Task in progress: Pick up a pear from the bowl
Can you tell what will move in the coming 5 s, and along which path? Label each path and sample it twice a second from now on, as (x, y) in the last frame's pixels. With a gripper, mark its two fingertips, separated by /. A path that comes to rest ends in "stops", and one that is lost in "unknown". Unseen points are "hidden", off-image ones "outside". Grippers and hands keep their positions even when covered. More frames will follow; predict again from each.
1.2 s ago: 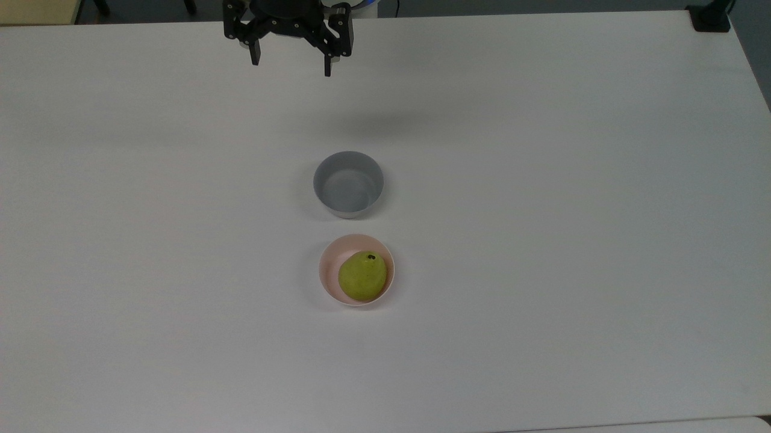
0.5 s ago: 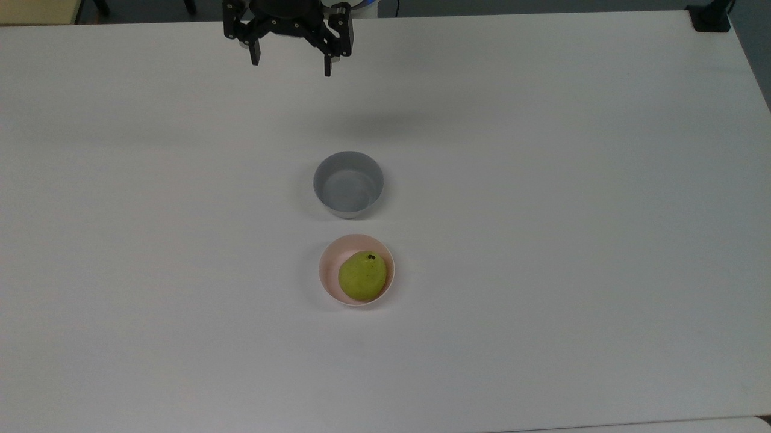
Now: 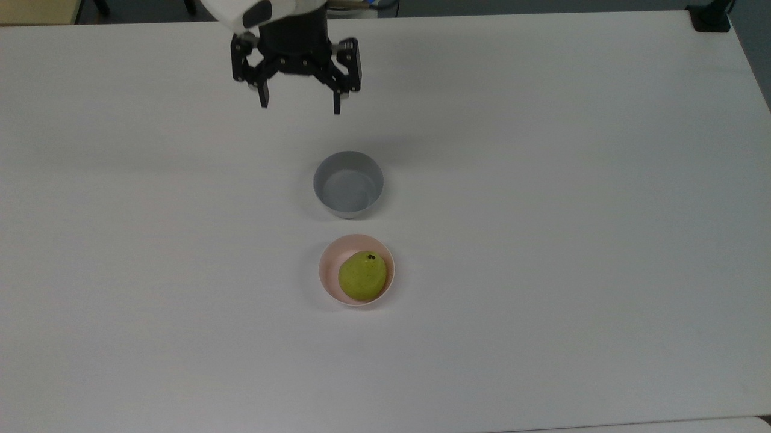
green pear: (363, 275) (363, 275) (363, 275) (363, 275) (361, 275) (359, 277) (359, 277) (341, 268) (288, 264) (225, 274) (220, 288)
gripper: (268, 105)/(334, 110) (295, 174)/(357, 177) (322, 233)/(382, 233) (329, 263)/(386, 262) (332, 271)/(386, 270) (338, 276)/(380, 275) (338, 277)/(380, 276) (331, 263)/(376, 262) (250, 254)/(295, 260) (202, 271)/(244, 280) (198, 281)/(240, 289)

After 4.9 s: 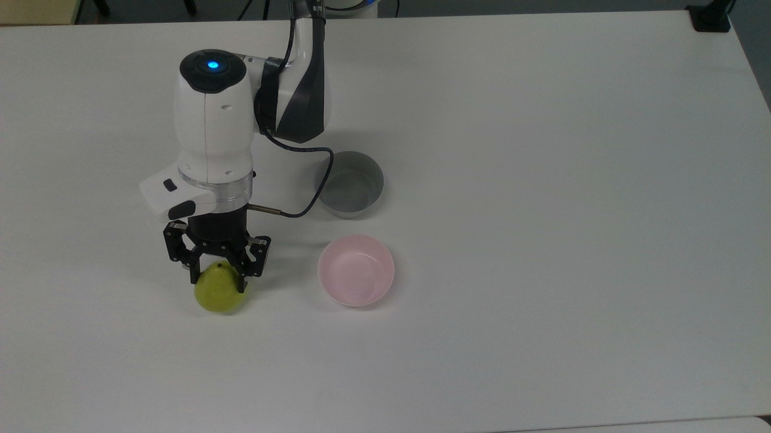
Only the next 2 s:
gripper: (198, 281)/(240, 289) (187, 276)/(244, 287) (229, 217)/(291, 227) (261, 124)/(325, 135) (256, 56)/(321, 66)

